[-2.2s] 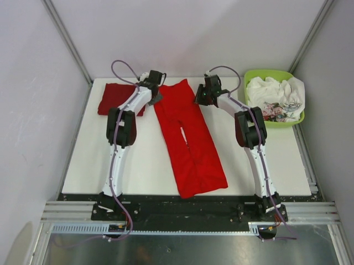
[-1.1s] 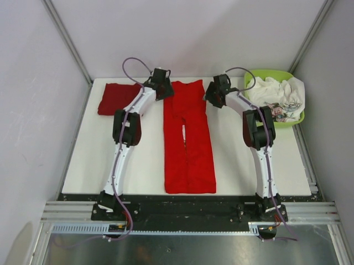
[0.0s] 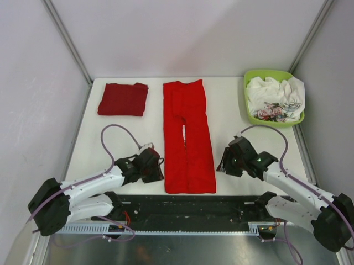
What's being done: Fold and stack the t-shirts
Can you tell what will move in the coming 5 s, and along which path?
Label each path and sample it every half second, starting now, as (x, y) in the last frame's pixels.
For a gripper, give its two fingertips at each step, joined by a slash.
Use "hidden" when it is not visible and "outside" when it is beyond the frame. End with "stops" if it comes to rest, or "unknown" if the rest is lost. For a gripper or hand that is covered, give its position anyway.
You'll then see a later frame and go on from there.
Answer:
bright red t-shirt: (188, 139) (188, 139) (188, 139) (188, 139) (188, 139) (187, 140) (186, 141) (185, 138) (185, 128) (185, 124) (185, 122)
robot's left gripper: (157, 179)/(163, 177) (160, 186)/(168, 184) (162, 187)/(168, 186) (165, 188)/(170, 188) (164, 189)/(169, 189) (164, 190)/(166, 189) (162, 193)/(162, 193) (166, 176)/(166, 176) (171, 150)/(171, 150) (171, 133)/(171, 133) (169, 128)/(169, 128)
robot's right gripper: (218, 170)/(225, 172) (213, 185)/(221, 187) (211, 189)/(217, 190) (211, 189)/(216, 190) (211, 190)/(215, 190) (211, 190)/(212, 191) (210, 197)/(210, 197) (203, 176)/(203, 176) (198, 147)/(198, 147) (200, 132)/(200, 132) (203, 127)/(203, 127)

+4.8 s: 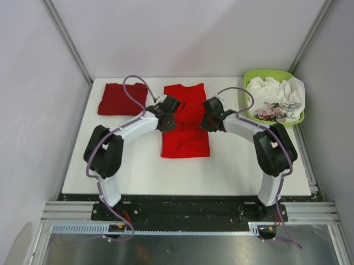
robot's left gripper: (170, 129)/(170, 129) (168, 127)/(168, 127) (166, 125)/(166, 125) (166, 120)/(166, 120) (162, 119)/(169, 117) (165, 118)/(165, 118) (174, 123)/(174, 123) (171, 117)/(171, 117) (170, 113)/(171, 113) (187, 118)/(189, 118) (187, 121)/(189, 120)
robot's right gripper: (202, 128)/(202, 128) (204, 126)/(204, 126) (205, 123)/(205, 123) (206, 119)/(206, 119) (204, 117)/(208, 119) (200, 119)/(200, 119) (193, 121)/(193, 121) (198, 116)/(198, 116) (203, 117)/(203, 117) (203, 117)/(204, 117) (206, 118)/(206, 118)

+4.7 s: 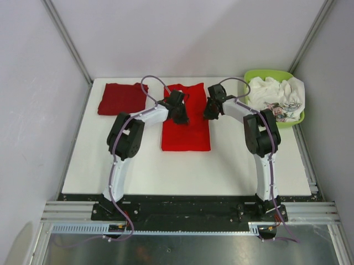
robot's left gripper: (187, 123)/(188, 122) (180, 124)/(184, 123) (169, 142)/(169, 142) (167, 147)/(167, 147) (160, 149)/(161, 149) (158, 151)/(160, 151) (158, 153)/(161, 151) (161, 153)/(164, 152) (162, 152)/(165, 151) stops
robot's right gripper: (205, 118)/(205, 118) (208, 116)/(208, 116) (202, 137)/(202, 137) (206, 146)/(206, 146) (210, 148)/(210, 148) (210, 150)/(211, 150) (209, 149)/(212, 150) (206, 150)/(210, 151) stops

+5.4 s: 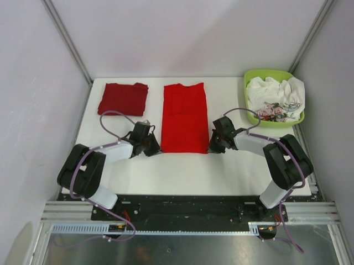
bright red t-shirt: (185, 119) (182, 120) (182, 120) (182, 120) (182, 120) (180, 125) (179, 134) (178, 135) (178, 134) (179, 130) (179, 126)
robot's left gripper: (162, 151)/(162, 151) (158, 152)/(162, 151) (159, 154)/(162, 153) (160, 153)/(163, 151) (162, 152)/(162, 152) (160, 156)/(160, 156) (153, 163)/(153, 163) (149, 163)/(149, 163) (155, 128)/(155, 128) (157, 112)/(157, 112) (156, 111)/(156, 111)
robot's right gripper: (208, 151)/(208, 151) (207, 151)/(207, 151) (206, 151)/(206, 151) (206, 151)/(206, 151) (206, 151)/(206, 151) (207, 156)/(207, 156) (206, 163)/(206, 163) (206, 165)/(206, 165) (208, 129)/(208, 129) (206, 114)/(206, 114) (200, 106)/(200, 106)

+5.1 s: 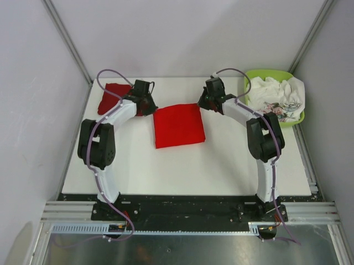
robot's left gripper: (155, 111)/(155, 111) (152, 112)/(154, 111) (152, 106)/(154, 105) (163, 113)/(163, 113) (154, 111)/(154, 111) (151, 110)/(151, 110) (150, 111)/(150, 111) (148, 104)/(148, 104) (146, 102)/(146, 102) (126, 100)/(134, 95) (125, 113)/(132, 108)
robot's right gripper: (199, 105)/(199, 105) (194, 102)/(197, 103) (195, 99)/(196, 100) (192, 107)/(192, 107) (193, 105)/(193, 105) (192, 104)/(193, 105) (191, 102)/(192, 103) (191, 100)/(192, 100) (198, 102)/(199, 103) (179, 113)/(184, 114) (201, 123)/(209, 125)

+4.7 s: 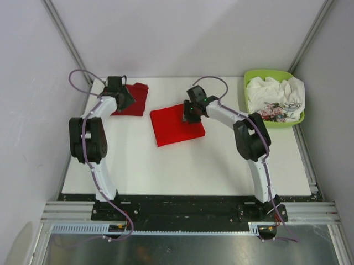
bright red t-shirt: (177, 124) (177, 124) (177, 124) (177, 124) (192, 131) (202, 138) stops
robot's left gripper: (125, 107)/(132, 102) (130, 119)/(136, 114) (151, 138)/(158, 134) (158, 140)/(161, 138) (172, 143)/(173, 143) (180, 150)/(186, 149) (158, 120)/(162, 119) (144, 100)/(150, 99) (141, 106)/(146, 107) (140, 107)/(145, 107) (142, 110)/(143, 110)
robot's right gripper: (183, 122)/(189, 122) (199, 126)/(206, 128) (198, 129)/(206, 130) (201, 133)/(201, 133) (212, 141)/(212, 141) (226, 152)/(230, 154) (228, 144)/(237, 148) (226, 141)/(235, 145) stops

